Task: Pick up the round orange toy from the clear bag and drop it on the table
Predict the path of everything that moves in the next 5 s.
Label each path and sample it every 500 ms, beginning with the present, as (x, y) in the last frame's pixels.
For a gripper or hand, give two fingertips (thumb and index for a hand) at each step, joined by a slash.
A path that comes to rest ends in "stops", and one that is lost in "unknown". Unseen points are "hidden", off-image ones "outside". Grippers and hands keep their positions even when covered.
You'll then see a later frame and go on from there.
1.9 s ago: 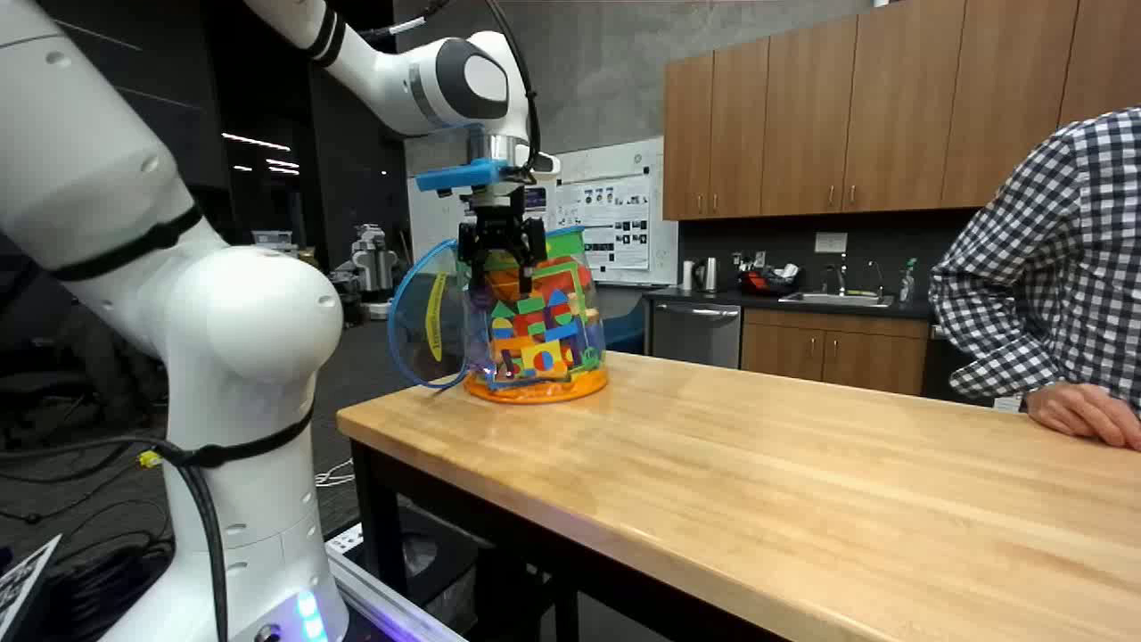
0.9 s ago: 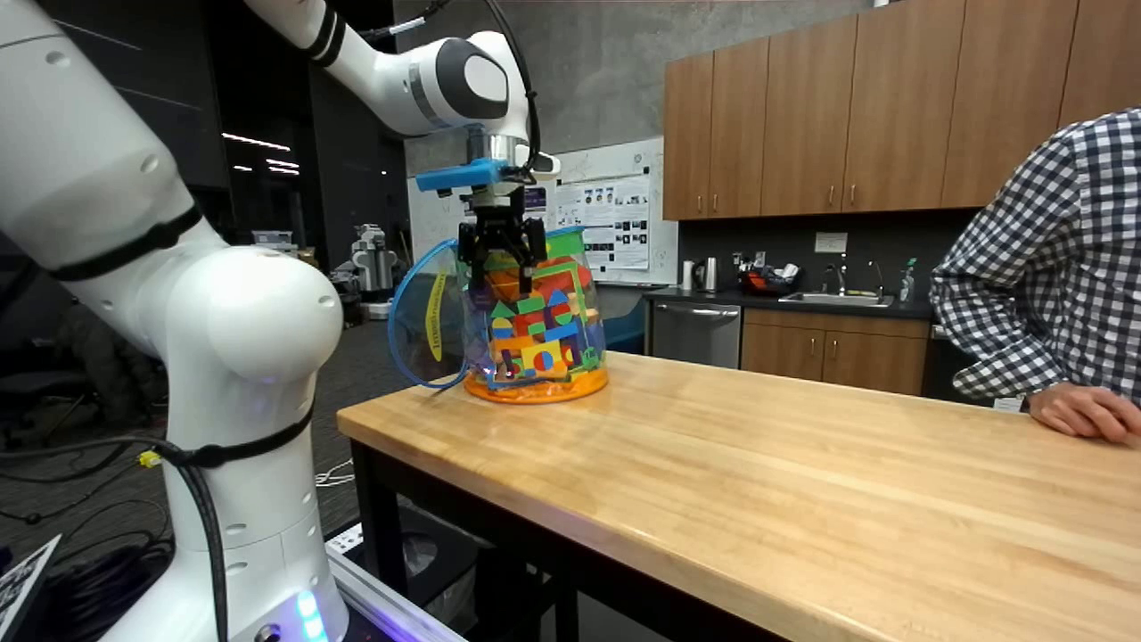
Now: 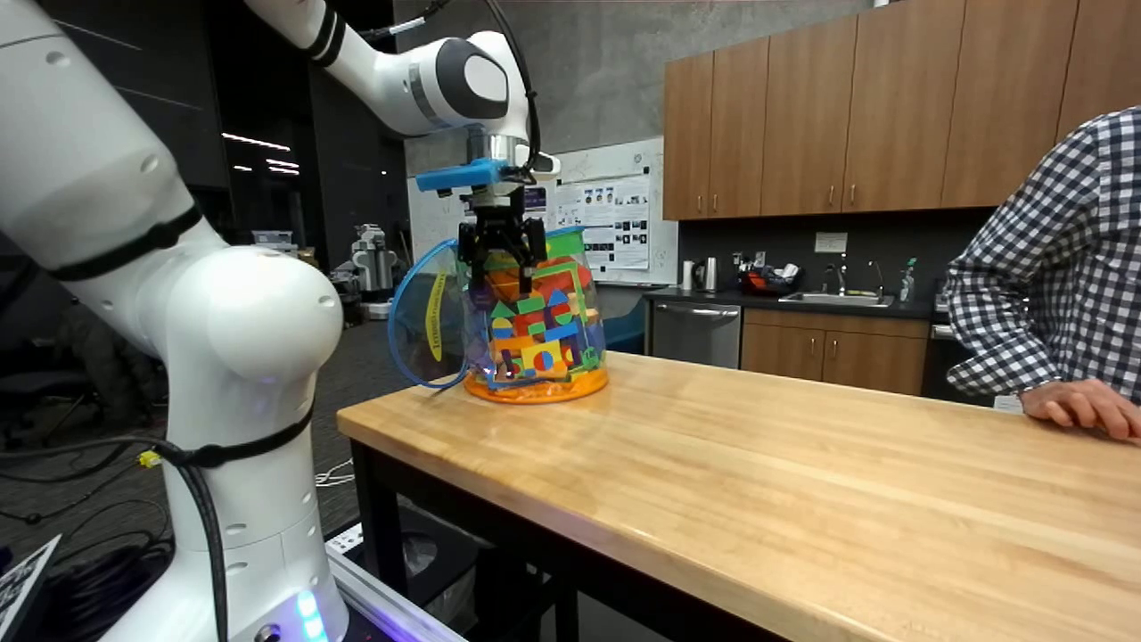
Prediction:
gripper: (524, 296)/(480, 293) (524, 296)/(480, 293) (524, 296)/(480, 293) (524, 296)/(480, 293) (524, 296)/(480, 293) (524, 296)/(480, 293) (524, 296)/(480, 293) (524, 296)/(480, 293) (518, 290)/(474, 288) (503, 225)/(457, 229) (503, 231)/(457, 234)

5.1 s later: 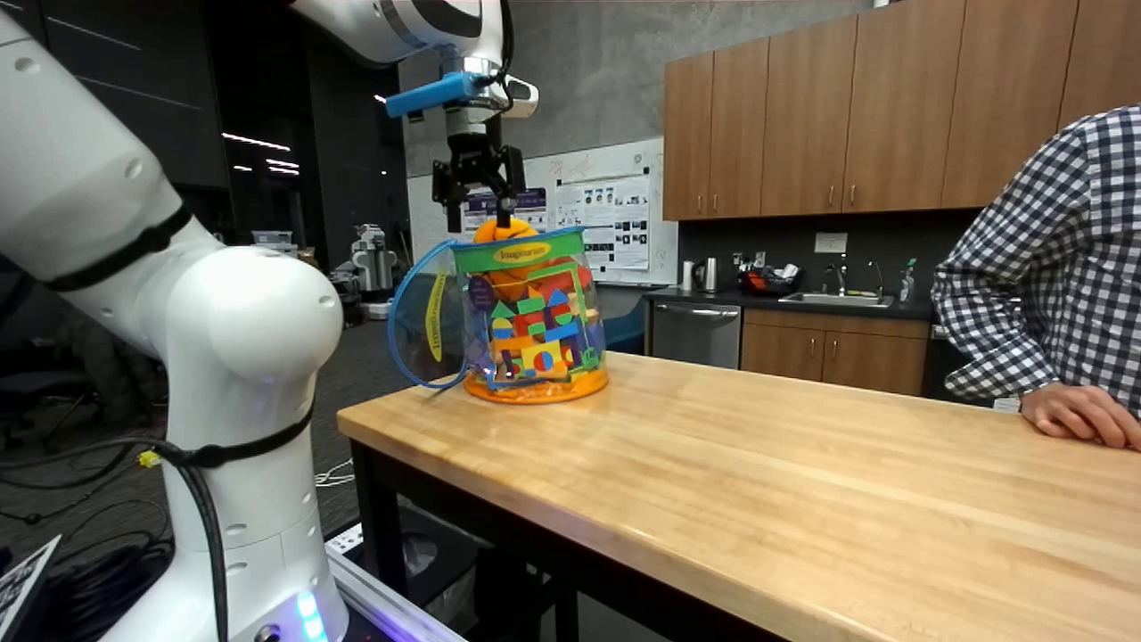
orange plush basketball: (510, 259) (510, 259) (510, 259) (510, 259) (510, 259) (510, 259) (510, 262) (510, 261) (499, 229) (484, 191) (478, 140)
gripper: (503, 231)/(457, 234) (503, 231)/(457, 234) (503, 229)/(458, 233) (512, 185)/(466, 193) (509, 192)/(464, 202) (512, 228)/(468, 236) (504, 237)/(479, 242) (492, 235)/(489, 236) (484, 211)/(482, 212) (475, 168)/(473, 168) (454, 83)/(451, 83)

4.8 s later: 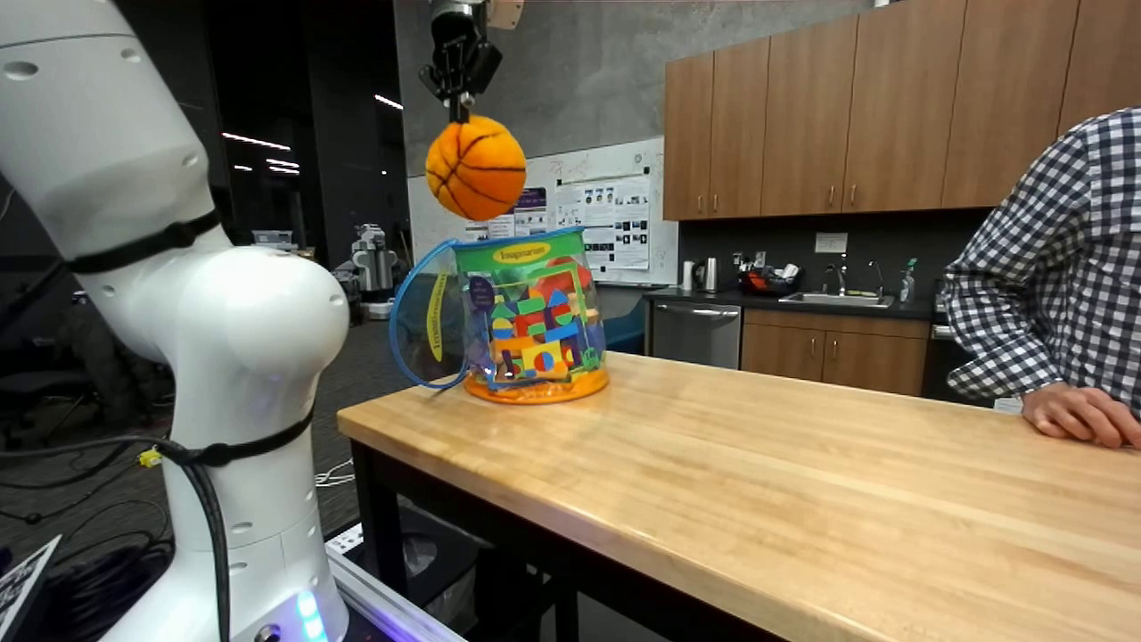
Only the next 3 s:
orange plush basketball: (476, 168) (482, 100) (508, 167) (566, 419) (631, 387) (628, 393) (625, 399)
human hand: (1132, 426)/(1139, 448) (1132, 426)/(1139, 448) (1132, 427)/(1139, 448) (1111, 424)/(1113, 442) (786, 364)/(743, 333) (925, 389)/(897, 377) (1064, 414)/(1051, 421)
gripper: (462, 127)/(459, 127) (467, 25)/(464, 25) outside outside outside stops

